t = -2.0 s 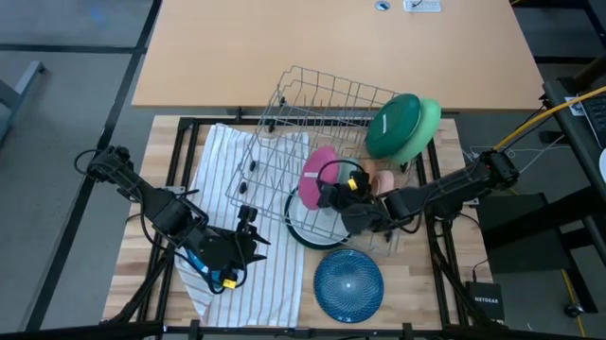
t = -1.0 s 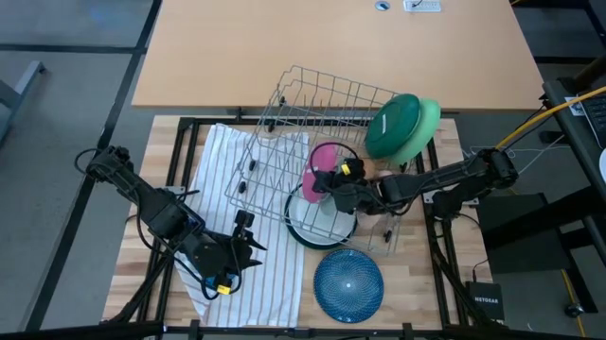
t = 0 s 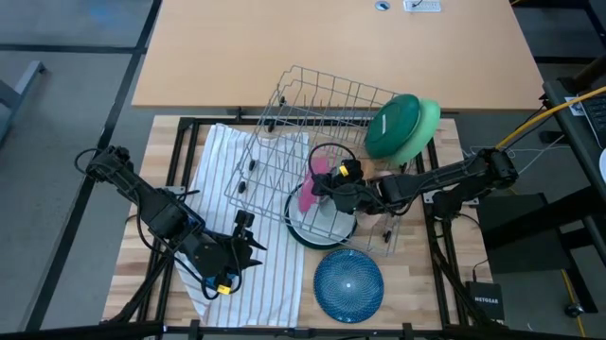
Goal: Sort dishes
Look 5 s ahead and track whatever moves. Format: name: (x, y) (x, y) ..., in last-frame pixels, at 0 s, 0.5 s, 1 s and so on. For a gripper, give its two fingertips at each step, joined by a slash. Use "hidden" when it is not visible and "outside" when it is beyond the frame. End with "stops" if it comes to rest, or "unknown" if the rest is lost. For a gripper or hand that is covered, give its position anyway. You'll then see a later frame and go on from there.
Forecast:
robot's left gripper: (266, 249)/(263, 261) (266, 249)/(263, 261) (266, 249)/(263, 261) (266, 249)/(263, 261) (266, 249)/(263, 261) (266, 249)/(263, 261) (266, 249)/(263, 261) (276, 260)/(274, 272) (297, 283)/(296, 294) (305, 289)/(304, 300) (306, 289)/(304, 299)
robot's right gripper: (313, 175)/(317, 176) (313, 167)/(319, 169) (315, 165)/(320, 167) (311, 175)/(315, 175) (311, 180)/(316, 180) (310, 185)/(315, 185) (315, 184)/(319, 183) (332, 248)/(334, 243) (359, 304)/(360, 298) (383, 302)/(389, 299) (385, 299)/(390, 296)

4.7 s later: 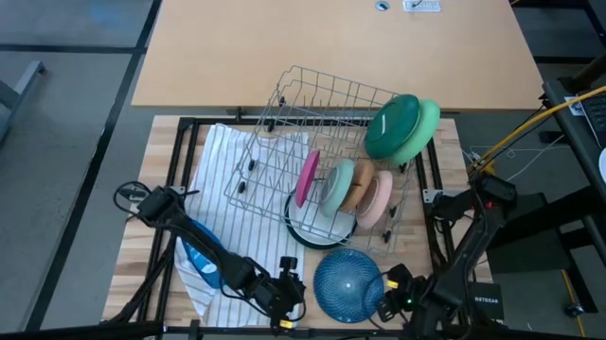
blue patterned plate with white underside: (348, 285) (348, 285) (345, 286) (343, 286) (340, 287) (335, 287) (331, 287) (329, 290) stops
robot's left gripper: (306, 289)/(304, 299) (305, 288)/(304, 298) (305, 288)/(303, 298) (302, 285)/(301, 295) (306, 281)/(305, 290) (303, 282)/(302, 292) (291, 281)/(291, 290) (285, 277)/(286, 286) (277, 261)/(278, 270) (258, 263)/(260, 272) (282, 265)/(284, 271)
robot's right gripper: (382, 300)/(388, 297) (381, 297)/(386, 294) (374, 292)/(379, 290) (366, 293)/(371, 292) (365, 292)/(368, 291) (362, 288)/(363, 287) (361, 287)/(362, 287) stops

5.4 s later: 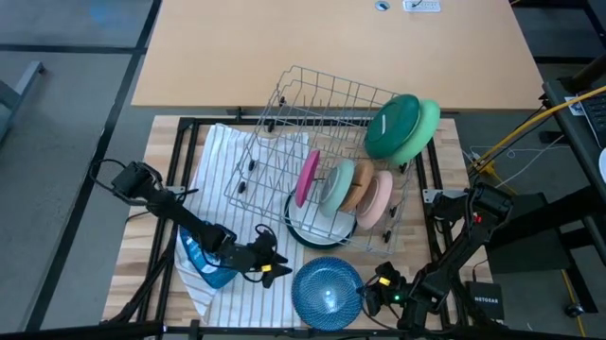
blue patterned plate with white underside: (327, 293) (327, 293) (327, 294) (327, 294) (329, 295) (333, 297) (318, 244) (287, 174) (277, 147) (284, 147) (289, 153)
robot's left gripper: (288, 263)/(292, 272) (301, 272)/(304, 282) (310, 274)/(313, 285) (312, 279)/(313, 281) (315, 278)/(315, 278) (316, 278)/(316, 279) (304, 240)/(304, 240) (243, 163)/(244, 163) (258, 143)/(258, 143) (271, 153)/(272, 153) (276, 163)/(276, 163)
robot's right gripper: (358, 291)/(359, 290) (358, 290)/(358, 289) (357, 288)/(358, 288) (357, 289)/(358, 287) (363, 299)/(365, 296) (385, 307)/(386, 303) (392, 311)/(393, 307) (391, 309)/(392, 306) (389, 305)/(390, 301) stops

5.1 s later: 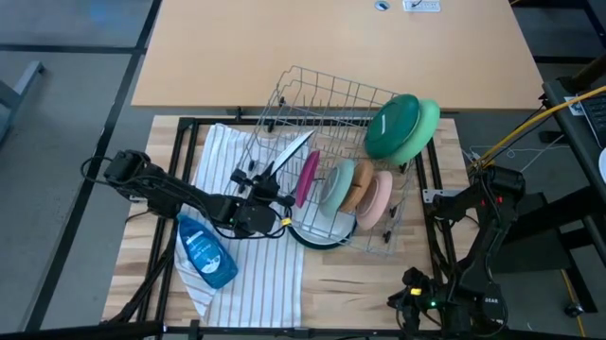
magenta plate: (307, 178) (309, 183) (309, 189) (308, 195) (307, 197) (307, 198) (308, 198) stops
blue patterned plate with white underside: (290, 154) (294, 163) (296, 170) (298, 176) (298, 180) (298, 182) (296, 186) (293, 190) stops
wire dish rack: (329, 159) (329, 162) (330, 167) (330, 172) stops
dark green plate: (393, 126) (391, 127) (392, 132) (393, 137) stops
light green plate: (412, 131) (411, 132) (412, 136) (413, 142) (414, 146) (415, 148) (416, 147) stops
pale teal dish: (336, 187) (339, 191) (339, 196) (339, 202) (339, 205) (338, 206) (339, 206) stops
brown wooden dish: (356, 185) (358, 189) (359, 194) (359, 201) (358, 204) (358, 206) (359, 205) stops
pale pink dish: (374, 199) (377, 202) (378, 207) (378, 214) (377, 218) (376, 220) (378, 219) (380, 219) stops
robot's left gripper: (276, 163)/(276, 163) (280, 170)/(281, 171) (284, 177)/(284, 177) (284, 186)/(285, 187) (287, 191)/(290, 194) (286, 196)/(290, 199) (286, 197)/(290, 201) (287, 200)/(295, 207) (285, 211)/(292, 219) (285, 206)/(292, 213) (284, 210)/(292, 218)

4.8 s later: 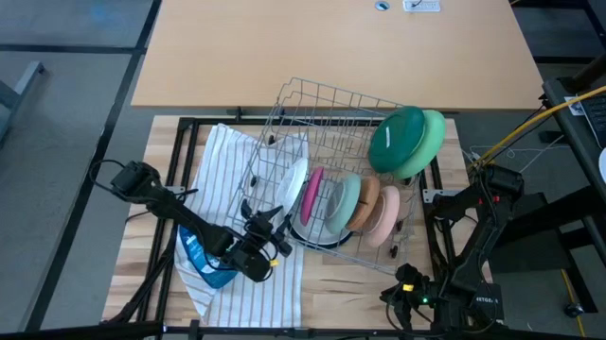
magenta plate: (312, 196) (312, 196) (312, 196) (312, 196) (312, 193) (313, 182) (314, 175) stops
blue patterned plate with white underside: (290, 193) (291, 192) (290, 191) (290, 191) (292, 188) (292, 177) (293, 170) stops
wire dish rack: (333, 175) (333, 175) (333, 175) (333, 175) (333, 172) (333, 162) (332, 156) stops
dark green plate: (397, 140) (397, 140) (397, 140) (397, 140) (397, 137) (394, 126) (393, 118) stops
light green plate: (418, 144) (418, 144) (418, 144) (418, 144) (417, 141) (414, 130) (413, 123) stops
pale teal dish: (343, 203) (343, 203) (343, 203) (343, 203) (344, 201) (344, 189) (344, 182) stops
brown wooden dish: (363, 203) (363, 203) (363, 203) (363, 203) (364, 200) (363, 188) (363, 179) stops
pale pink dish: (382, 216) (382, 216) (382, 216) (382, 216) (382, 213) (381, 200) (382, 191) stops
robot's left gripper: (284, 208)/(292, 216) (286, 215)/(293, 223) (282, 218)/(288, 227) (276, 253)/(278, 265) (269, 229)/(274, 238) (273, 214)/(278, 222) (278, 208)/(283, 217) (276, 225)/(280, 235) (295, 240)/(298, 250) (311, 235)/(314, 244) (311, 238)/(313, 248)
robot's right gripper: (380, 298)/(382, 294) (380, 298)/(382, 294) (379, 296)/(381, 292) (380, 285)/(382, 281) (381, 275)/(384, 272) (382, 262)/(385, 259) (382, 250)/(385, 248) (382, 256)/(386, 253) (380, 266)/(383, 262) stops

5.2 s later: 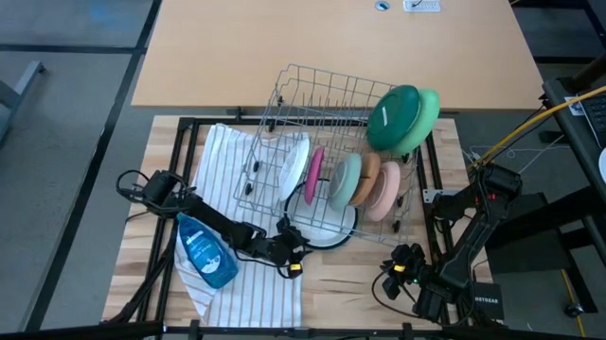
white plate: (322, 213) (320, 221) (318, 230) (318, 243) (319, 263) (317, 274) stops
dark teal plate: (321, 214) (320, 220) (319, 228) (320, 241) (321, 261) (319, 272) stops
robot's left gripper: (310, 243)/(313, 252) (310, 253)/(311, 261) (307, 264)/(307, 271) (304, 273)/(304, 281) (294, 293)/(293, 301) (294, 298)/(291, 306) (288, 289)/(285, 297) (282, 277)/(281, 285) stops
robot's right gripper: (380, 267)/(383, 263) (380, 267)/(383, 263) (380, 267)/(383, 263) (380, 267)/(383, 264) (380, 267)/(383, 263) (379, 269)/(381, 265) (368, 292)/(370, 288) (348, 279)/(350, 278) stops

